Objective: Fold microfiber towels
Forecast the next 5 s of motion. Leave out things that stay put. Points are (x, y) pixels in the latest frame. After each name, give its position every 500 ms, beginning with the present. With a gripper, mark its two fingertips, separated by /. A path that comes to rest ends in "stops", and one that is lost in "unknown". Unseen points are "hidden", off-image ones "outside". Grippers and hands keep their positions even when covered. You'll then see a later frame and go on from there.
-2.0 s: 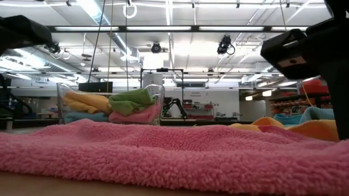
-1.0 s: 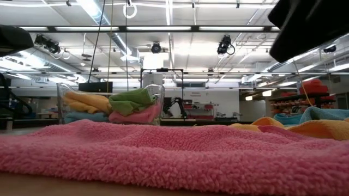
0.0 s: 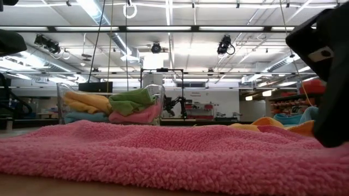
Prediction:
pink microfiber towel: (174, 156) (174, 156) (173, 157) (174, 154) (172, 161) (172, 162) stops
robot's left gripper: outside outside outside outside outside (41, 91)/(0, 99) (58, 144)/(41, 155) (25, 150)/(1, 162) (27, 113)/outside outside (12, 116)/outside
robot's right gripper: outside/(311, 145) outside/(323, 178) outside outside outside outside (306, 126)/(282, 118) (315, 149)/(297, 139) (300, 91)/(283, 91) (280, 79)/(268, 79) (262, 77)/(253, 76)

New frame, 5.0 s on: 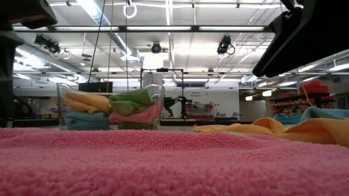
pink microfiber towel: (172, 163) (172, 163) (172, 163) (167, 160) (161, 154) (153, 147) (151, 144) (157, 149) (160, 150) stops
robot's left gripper: (12, 116)/outside outside outside outside (38, 64)/(34, 65) (100, 112)/(97, 113) (143, 92)/(141, 93) (162, 129)/(161, 130) (198, 75)/(156, 103) (158, 86)/(124, 94) (178, 124)/(149, 139)
robot's right gripper: (262, 77)/(253, 76) (262, 71)/(253, 72) (264, 48)/(254, 58) (256, 21)/(246, 39) (273, 106)/(257, 112) (286, 147)/(269, 143) (278, 151)/(263, 146) (275, 148)/(261, 143) stops

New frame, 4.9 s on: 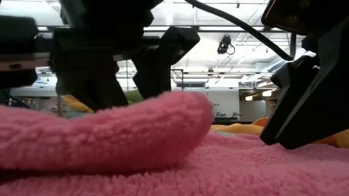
pink microfiber towel: (161, 151) (163, 151) (164, 151) (165, 151) (165, 151) (164, 150) (126, 158) (91, 164) (91, 162) (105, 161) (114, 159)
robot's left gripper: (170, 127)/(142, 141) (183, 85)/(152, 98) (86, 89)/(3, 112) (105, 123)/(26, 166) (144, 136)/(76, 182) (112, 171)/outside outside outside outside (7, 84)/outside outside
robot's right gripper: (276, 146)/(260, 142) (275, 145)/(260, 141) (274, 143)/(259, 139) (272, 142)/(257, 138) (271, 141)/(257, 138) (271, 141)/(257, 138) (271, 141)/(257, 138) (234, 110)/(227, 115) (181, 160)/(182, 153) (174, 160)/(175, 151) (174, 161)/(176, 153)

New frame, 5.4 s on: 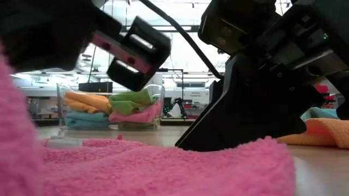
pink microfiber towel: (117, 156) (111, 134) (118, 122) (137, 112) (161, 131) (159, 133) (159, 136) (163, 137) (195, 141) (245, 146) (243, 140)
robot's left gripper: outside (30, 114)/outside (78, 101)/(17, 82) (140, 115)/(122, 113) (182, 111)/(166, 113) (184, 96)/(144, 97) (134, 31)/(83, 4) (113, 71)/(41, 65) (159, 148)/(123, 166) (192, 136)/(190, 141) (204, 125)/(218, 122)
robot's right gripper: (173, 161)/(175, 153) (173, 161)/(175, 153) (173, 161)/(175, 153) (174, 161)/(176, 153) (184, 148)/(185, 144) (195, 149)/(193, 144) (223, 126)/(216, 122) (267, 45)/(231, 53) outside/(258, 16) outside/(266, 74) outside/(249, 89)

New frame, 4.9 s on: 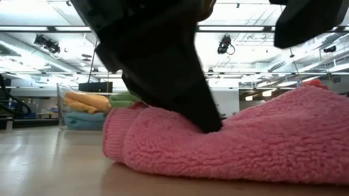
pink microfiber towel: (245, 140) (236, 137) (233, 139) (224, 138) (227, 138) (230, 138) (231, 139) (228, 138) (215, 118) (201, 89) (193, 77)
robot's left gripper: (201, 128)/(214, 126) (196, 129)/(209, 128) (193, 130)/(200, 133) (185, 133)/(171, 148) (182, 135)/(172, 147) (183, 135)/(175, 145) (187, 133)/(181, 142) (184, 110)/(176, 115) (178, 66)/(163, 59) (184, 78)/(175, 95) (190, 92)/(191, 102)
robot's right gripper: outside/(266, 52) (313, 185)/(248, 117) (338, 169)/(276, 113) (323, 139)/(267, 89) (318, 155)/(248, 95) outside/(258, 100) (293, 171)/(219, 103) (281, 160)/(251, 136) (235, 116)/(233, 114) (216, 45)/(215, 46) (215, 15)/(212, 18)

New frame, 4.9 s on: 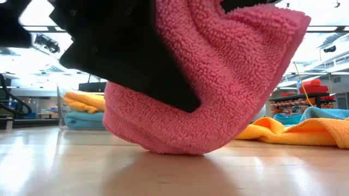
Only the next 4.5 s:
pink microfiber towel: (199, 81) (169, 61) (128, 45) (117, 49) (111, 52) (131, 55) (120, 63) (115, 66) (129, 51) (116, 79)
robot's left gripper: (192, 89)/(194, 102) (159, 78)/(158, 79) (131, 55)/(129, 56) (108, 56)/(107, 56) (108, 57)/(108, 56) (134, 60)/(134, 60) (110, 70)/(110, 70) (115, 71)/(114, 71) (132, 51)/(131, 52) (128, 69)/(127, 70)
robot's right gripper: (214, 17)/(211, 19) (225, 9)/(207, 23) (238, 28)/(218, 33) (239, 54)/(221, 50) (242, 59)/(224, 54) (249, 61)/(231, 56) (235, 64)/(220, 57) (220, 70)/(211, 64) (212, 65)/(206, 61) (209, 63)/(204, 59)

